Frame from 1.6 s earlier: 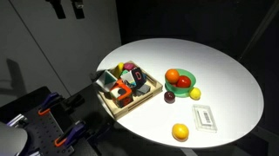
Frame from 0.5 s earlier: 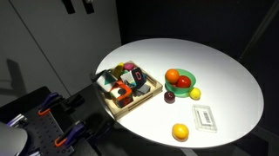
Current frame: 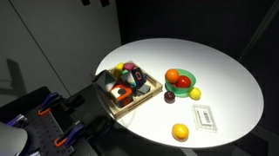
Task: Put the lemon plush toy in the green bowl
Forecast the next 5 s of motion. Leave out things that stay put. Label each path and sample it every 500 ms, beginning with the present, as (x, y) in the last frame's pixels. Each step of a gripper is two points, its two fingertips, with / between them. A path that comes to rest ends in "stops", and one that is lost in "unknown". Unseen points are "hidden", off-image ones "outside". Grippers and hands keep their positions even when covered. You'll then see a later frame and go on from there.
gripper: (106, 8)/(89, 6) (128, 9)/(110, 5) (140, 22)/(124, 13) (151, 33)/(135, 22) (154, 36)/(138, 24) (153, 39)/(138, 27) (156, 57)/(141, 43) (161, 76)/(148, 60) (167, 94)/(152, 77) (175, 107)/(159, 88) (181, 110)/(164, 92)

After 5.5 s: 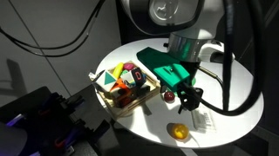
yellow-orange lemon toy: (180, 132) (180, 132) (180, 132) (180, 132) (181, 132) (181, 132) (183, 125) (185, 116) (187, 103) (189, 88) (189, 79)
gripper: (180, 113)/(163, 94) (185, 123)/(168, 103) (190, 131)/(173, 111) (193, 137)/(176, 117) (189, 141)/(173, 121) (186, 139)/(175, 126) (187, 137)/(177, 124) (190, 125)/(179, 113) (192, 108)/(181, 98) (195, 92)/(184, 84) (195, 80)/(184, 74)

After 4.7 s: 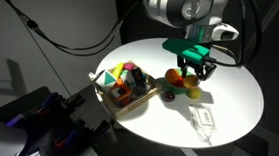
yellow-orange lemon toy: (191, 81) (188, 77) (182, 82) stops
gripper: (196, 85)/(184, 78) (193, 80)/(182, 74) (194, 84)/(179, 75) (195, 85)/(179, 76) (190, 86)/(174, 75) (183, 88)/(167, 77) (174, 89)/(157, 76) (161, 90)/(142, 77) (145, 88)/(125, 77) (129, 85)/(110, 75) (122, 80)/(103, 70)

